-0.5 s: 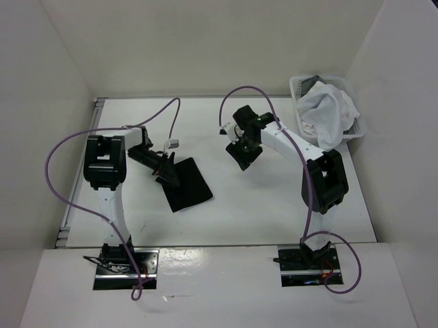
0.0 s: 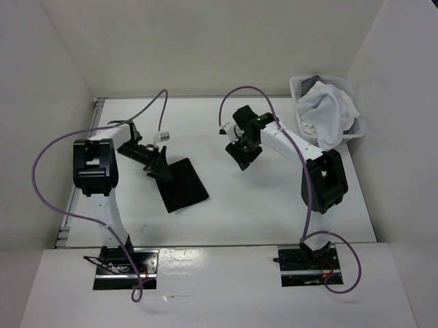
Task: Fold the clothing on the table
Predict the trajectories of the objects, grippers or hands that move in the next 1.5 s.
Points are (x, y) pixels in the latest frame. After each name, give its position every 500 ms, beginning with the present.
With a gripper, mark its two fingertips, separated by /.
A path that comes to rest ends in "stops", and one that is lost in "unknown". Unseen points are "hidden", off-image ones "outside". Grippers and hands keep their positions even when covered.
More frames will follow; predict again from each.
robot's left gripper: (167, 182)/(173, 179) (127, 144)/(142, 149) (66, 171)/(88, 160) (64, 173)/(85, 162)
robot's right gripper: (242, 169)/(249, 162) (253, 163)/(263, 155) (328, 150)/(352, 155) (336, 155)/(359, 162)

